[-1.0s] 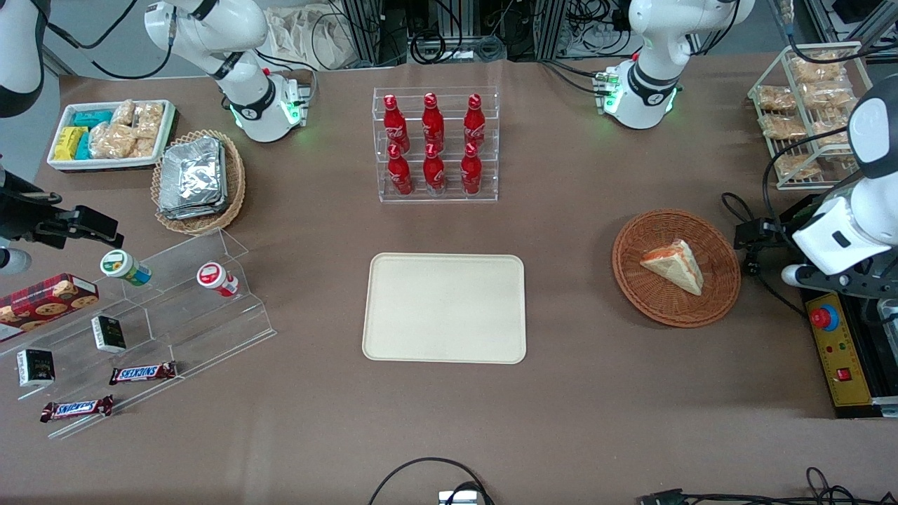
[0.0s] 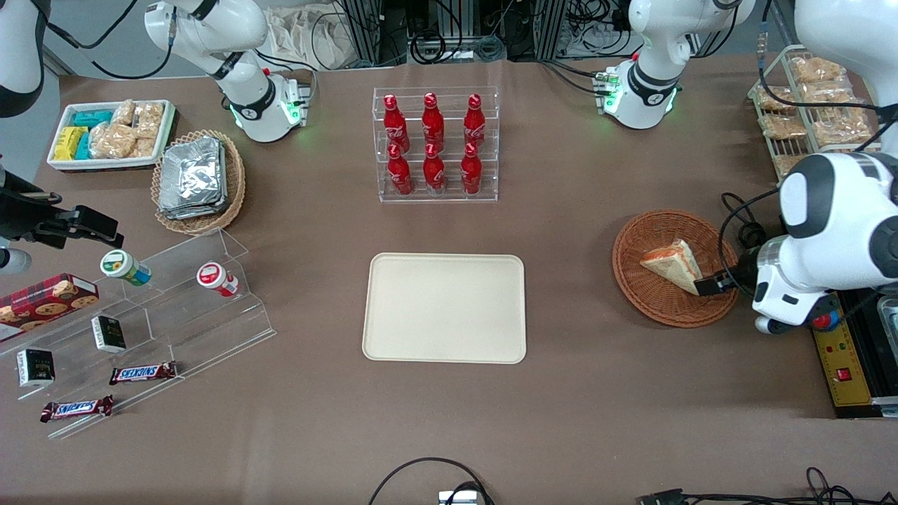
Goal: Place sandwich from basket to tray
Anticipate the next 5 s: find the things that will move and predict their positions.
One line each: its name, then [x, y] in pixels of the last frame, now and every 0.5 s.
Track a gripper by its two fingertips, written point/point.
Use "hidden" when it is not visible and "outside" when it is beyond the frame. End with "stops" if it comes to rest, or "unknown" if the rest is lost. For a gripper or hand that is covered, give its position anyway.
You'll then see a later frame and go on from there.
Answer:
triangular sandwich: [675, 265] [675, 265] [675, 265] [675, 265] [674, 270] [691, 279] hidden hidden hidden hidden [507, 286]
gripper: [699, 285]/[738, 267] [680, 281]/[706, 254] [671, 277]/[692, 247] [664, 274]/[684, 244] [668, 272]/[675, 259] [687, 271]/[693, 264] [630, 267]/[639, 264] [522, 266]/[531, 265] [508, 270]/[514, 270] [502, 284]/[533, 281] [566, 287]/[608, 276]

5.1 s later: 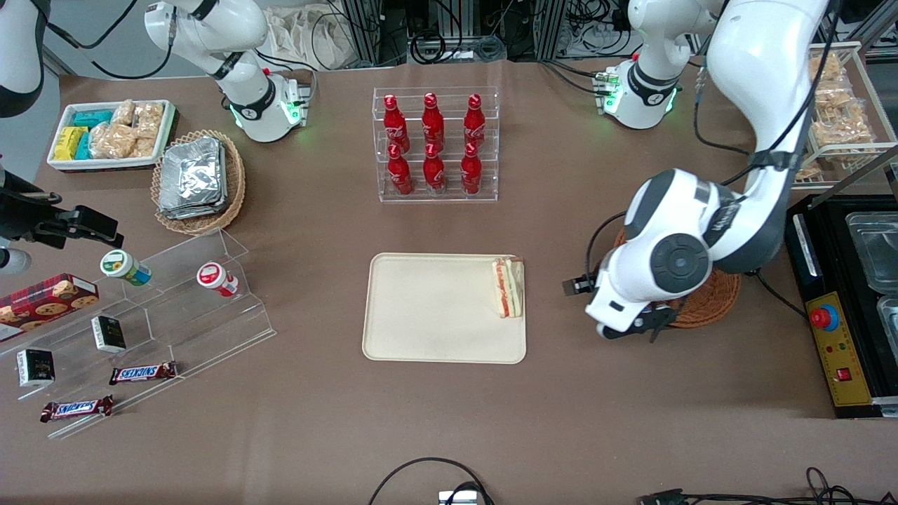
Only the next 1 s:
gripper: [574, 287]/[616, 275] [624, 263]/[667, 254] [669, 240]/[714, 231]

